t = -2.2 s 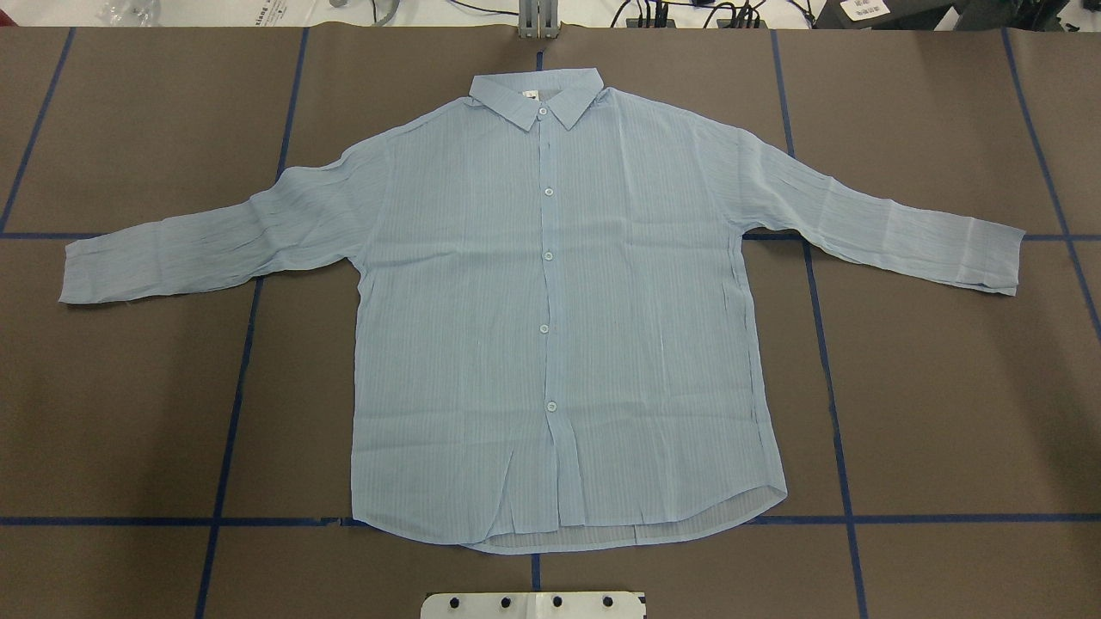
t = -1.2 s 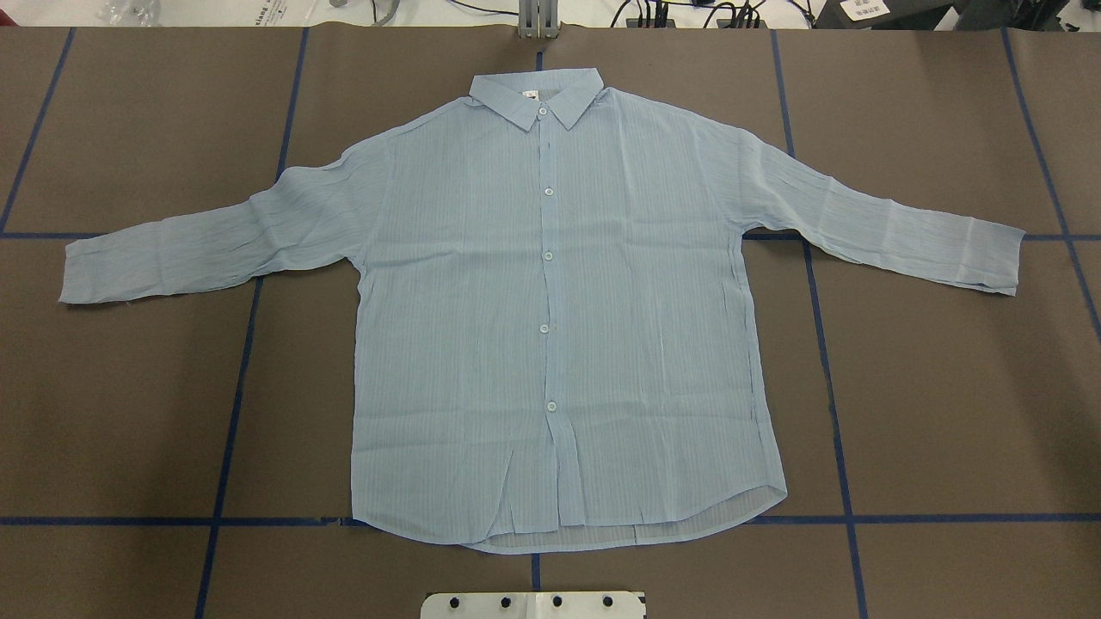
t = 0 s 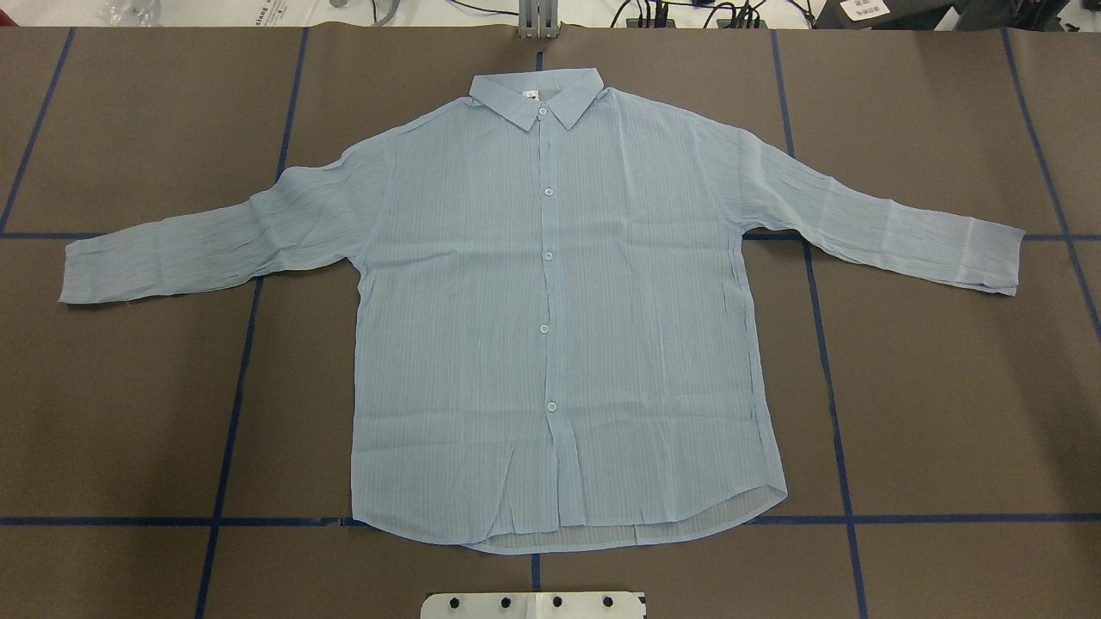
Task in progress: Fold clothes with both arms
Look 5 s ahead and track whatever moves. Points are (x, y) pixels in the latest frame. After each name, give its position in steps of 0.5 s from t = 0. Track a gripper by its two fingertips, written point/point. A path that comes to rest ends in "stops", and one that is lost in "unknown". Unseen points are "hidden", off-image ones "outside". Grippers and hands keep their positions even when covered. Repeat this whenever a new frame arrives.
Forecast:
robot's right gripper: outside outside (1065, 240)/outside (1026, 244)/(1066, 222) (1017, 250)/(1053, 231) (1007, 248)/(1040, 230) (1006, 243)/(1027, 231) (1012, 232)/(1012, 231) (975, 211)/(975, 211) (840, 216)/(840, 216) (634, 197)/(634, 197)

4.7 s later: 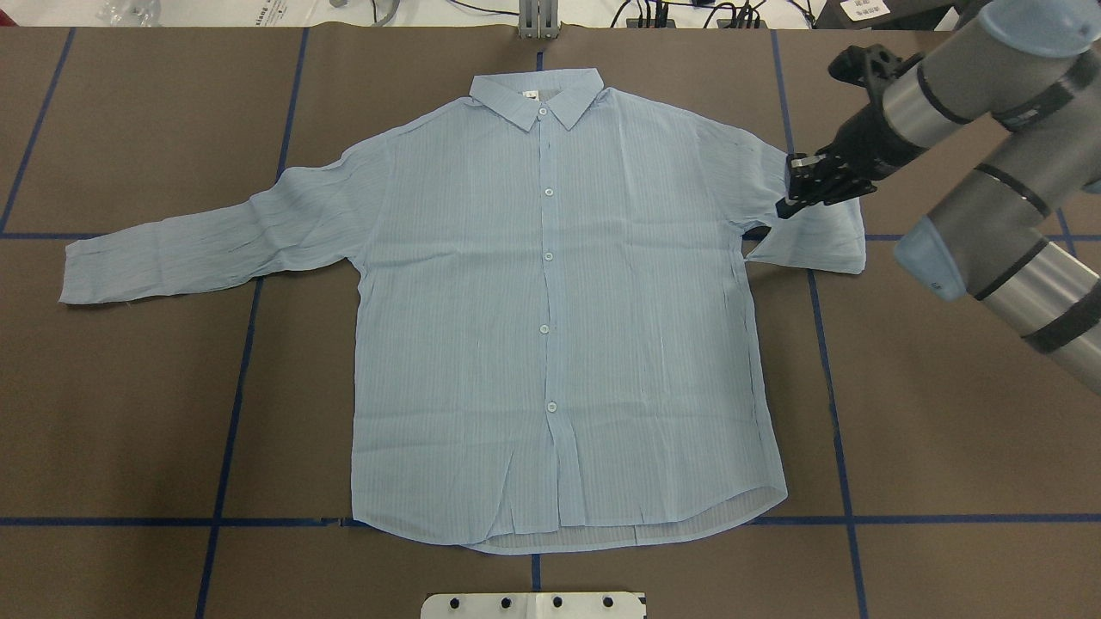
robot's left gripper: outside outside outside outside outside outside (17, 212)/(66, 216) (45, 239)/(86, 242) (57, 250)/(88, 252) stops
robot's right gripper: (776, 213)/(776, 213) (570, 189)/(570, 189) (460, 196)/(460, 196) (431, 202)/(431, 202) (407, 187)/(439, 199) (447, 170)/(506, 195) (632, 169)/(688, 196) (747, 191)/(804, 210) (759, 197)/(816, 215) stops

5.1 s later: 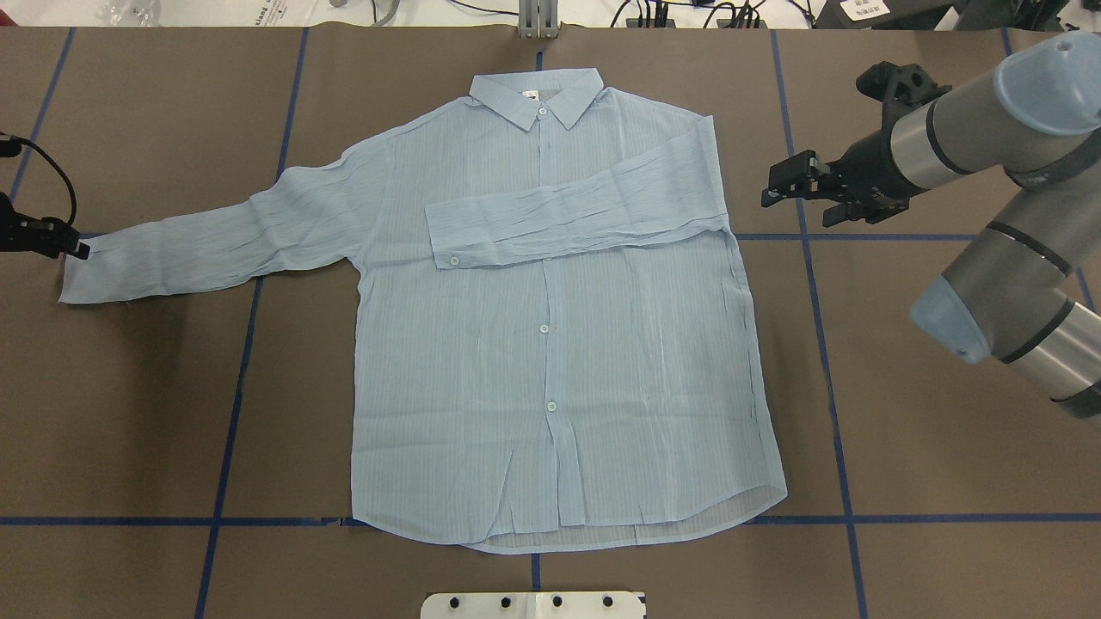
light blue shirt: (523, 309) (523, 309) (523, 309) (527, 310) (535, 312) (543, 313) (554, 316) stops
robot's left gripper: (59, 252)/(86, 254) (63, 255)/(90, 256) (69, 258)/(86, 259) (88, 248)/(89, 248) (145, 197)/(146, 197) (341, 195)/(341, 194) (507, 172)/(508, 172) (574, 163)/(574, 163) (605, 165)/(605, 165) (617, 167)/(621, 164) (620, 178)/(665, 139)
robot's right gripper: (765, 201)/(821, 219) (773, 207)/(830, 225) (788, 211)/(844, 228) (793, 210)/(850, 228) (857, 212)/(914, 225) (955, 220)/(1012, 226) (970, 227)/(1028, 230) (975, 234)/(1032, 235) (976, 236)/(1033, 238) (976, 237)/(1034, 239) (967, 231)/(1025, 236)

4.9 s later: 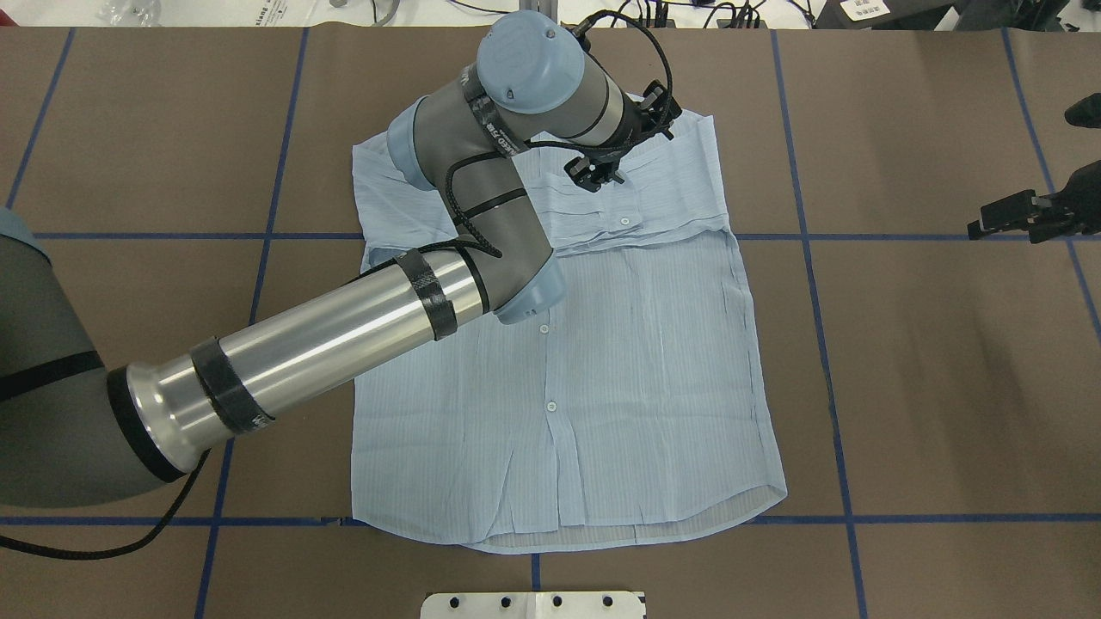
robot's left gripper: (622, 176)/(663, 140) (544, 222)/(590, 189) (400, 252)/(447, 239) (343, 246)/(386, 236) (337, 238)/(380, 227) (334, 233)/(377, 222) (332, 230)/(375, 219) (331, 228)/(375, 217) (330, 227)/(374, 216) (323, 268)/(365, 251) (319, 450)/(363, 427)
robot's right gripper: (970, 233)/(1028, 236) (874, 250)/(933, 265) (758, 326)/(816, 354) (729, 396)/(788, 428) (739, 432)/(796, 463) (746, 454)/(799, 481) (753, 468)/(801, 492) (757, 476)/(801, 498) (775, 485)/(779, 487) (773, 494)/(773, 494) (789, 513)/(789, 513)

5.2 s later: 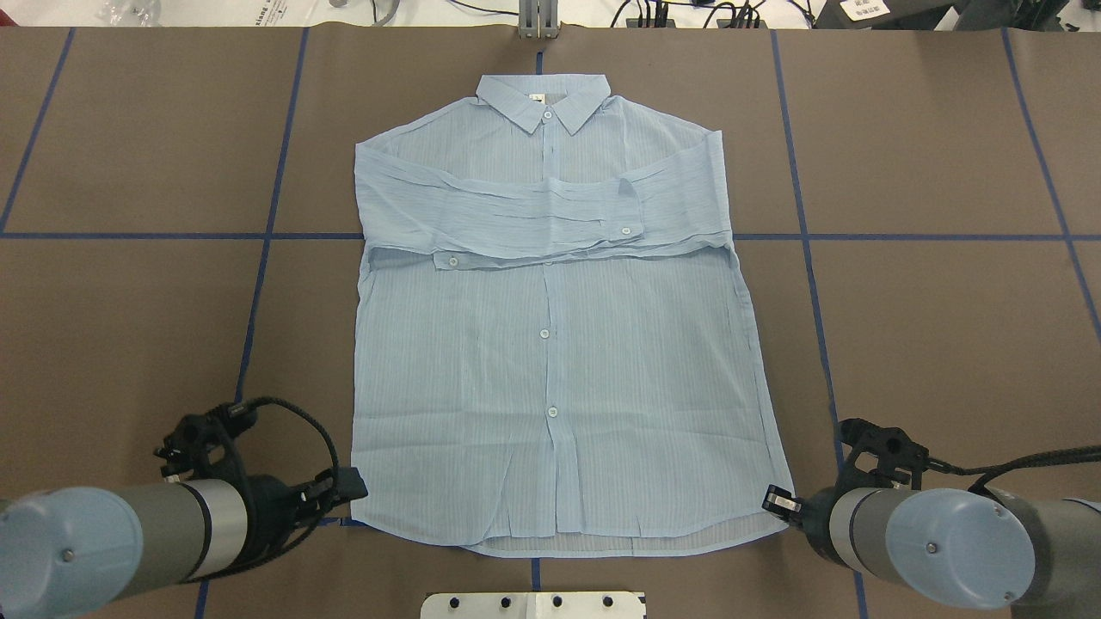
light blue shirt: (559, 325) (559, 325) (559, 325) (559, 325) (559, 326) (557, 329) (556, 293) (555, 238) (552, 215) (548, 208) (547, 206)
robot's left gripper: (318, 506)/(363, 483) (331, 536)/(376, 515) (337, 533)/(376, 514) (347, 523)/(375, 509) (365, 513)/(365, 513) (370, 496)/(370, 495) (357, 354)/(357, 354) (335, 235)/(335, 235) (333, 169)/(333, 169) (348, 148)/(349, 147) (356, 148)/(356, 148)
robot's right gripper: (789, 514)/(790, 514) (789, 513)/(790, 513) (790, 513)/(790, 513) (790, 513)/(790, 513) (789, 516)/(789, 516) (775, 515)/(775, 515) (777, 400)/(777, 401) (818, 275)/(818, 276) (781, 194)/(781, 194) (758, 154)/(759, 154) (736, 138)/(737, 138)

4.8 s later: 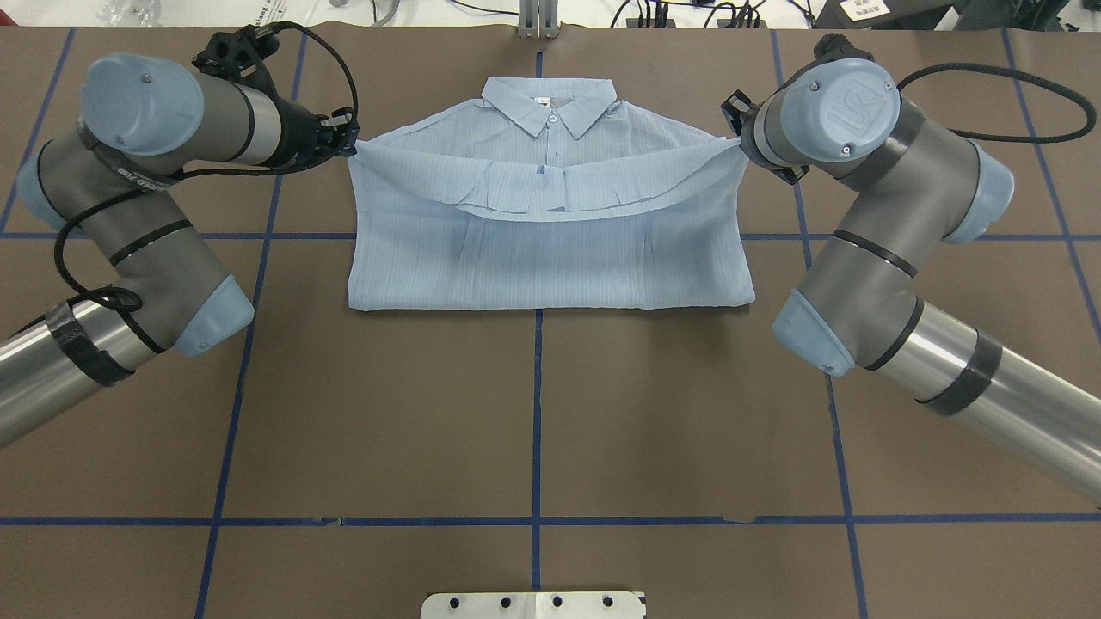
robot's right gripper: (747, 144)/(747, 145) (729, 135)/(729, 136) (723, 134)/(724, 134) (717, 132)/(718, 132) (723, 134)/(723, 134) (713, 124)/(720, 132) (718, 132)/(742, 159) (730, 212)/(759, 243) (731, 265)/(759, 295) (736, 281)/(763, 309) (743, 294)/(744, 295)

